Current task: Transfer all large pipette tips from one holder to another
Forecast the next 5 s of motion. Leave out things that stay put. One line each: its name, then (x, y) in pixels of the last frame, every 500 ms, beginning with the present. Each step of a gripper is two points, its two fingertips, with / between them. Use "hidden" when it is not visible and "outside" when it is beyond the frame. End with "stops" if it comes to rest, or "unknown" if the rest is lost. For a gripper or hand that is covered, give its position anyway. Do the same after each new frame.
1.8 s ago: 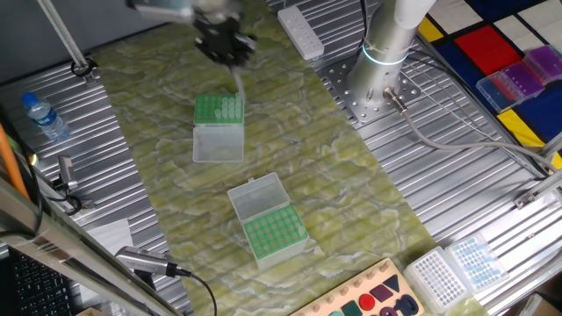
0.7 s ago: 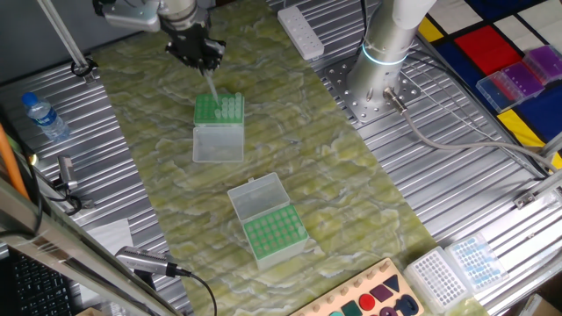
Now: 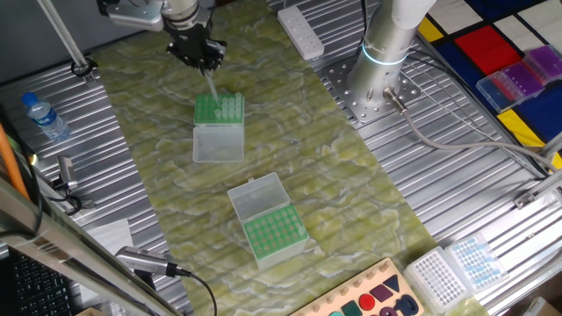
large clear pipette tip: (212, 87) (213, 89) (215, 96) (217, 104) (219, 109) (219, 109) (219, 109) (219, 109) (219, 109) hidden hidden
gripper: (210, 73)/(206, 73) (211, 75)/(207, 75) (216, 80)/(206, 79) (222, 80)/(212, 78) (227, 88)/(227, 88) (232, 91)/(232, 91) (233, 91)/(233, 91) (233, 92)/(233, 92) (242, 124)/(242, 124) (264, 167)/(261, 160) (270, 179)/(270, 179)

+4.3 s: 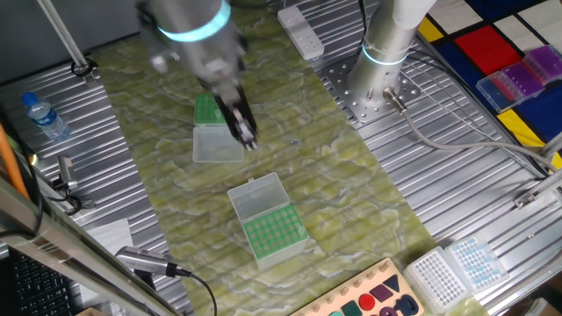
gripper: (254, 150)/(253, 146) (270, 181)/(269, 177) (270, 179)/(270, 179) (272, 182)/(272, 182) (287, 220)/(280, 213) (292, 229)/(282, 216) (294, 236)/(283, 222) (301, 237)/(291, 223) (305, 238)/(295, 225) (303, 234)/(299, 228) (301, 231)/(298, 228)

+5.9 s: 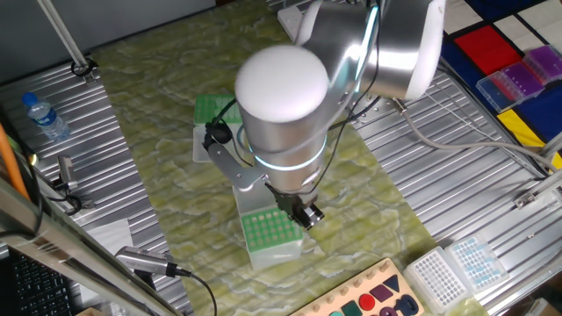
large clear pipette tip: hidden hidden (298, 209) (293, 193) (286, 167) (274, 151) (273, 150) (272, 148) (254, 122) (244, 107) (243, 104)
gripper: (298, 218)/(295, 215) (300, 208)/(296, 205) (298, 198)/(294, 196) (293, 179)/(289, 176) (283, 153)/(279, 151) (275, 140)/(271, 139) (275, 140)/(271, 138) (274, 140)/(271, 138) (256, 114)/(253, 112) (247, 99)/(243, 97) (246, 95)/(242, 94)

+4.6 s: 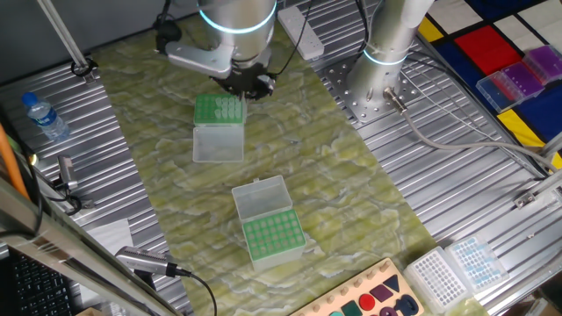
large clear pipette tip: (243, 105) (243, 103) (243, 103) (233, 93) (214, 80) (207, 78) (209, 83) (210, 86) stops
gripper: (247, 98)/(243, 97) (245, 95)/(241, 94) (246, 95)/(242, 94) (238, 89)/(234, 89) (208, 64)/(204, 63) (207, 66)/(203, 65) (209, 70)/(205, 69) (210, 75)/(206, 74) stops

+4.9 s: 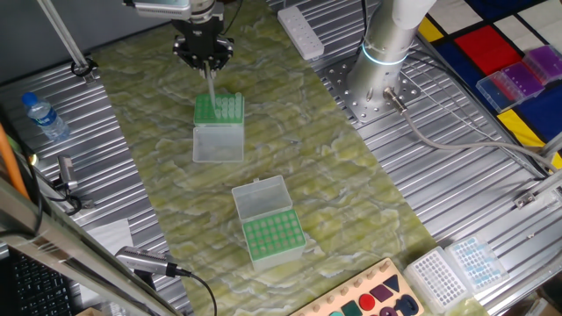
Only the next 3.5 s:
large clear pipette tip: (212, 89) (213, 87) (214, 88) (215, 90) (217, 93) (219, 103) stops
gripper: (211, 75)/(207, 75) (212, 75)/(209, 75) (214, 76)/(211, 76) (216, 78)/(212, 78) (219, 77)/(208, 77) (220, 76)/(208, 74) (221, 85)/(221, 85) (232, 97)/(232, 97)

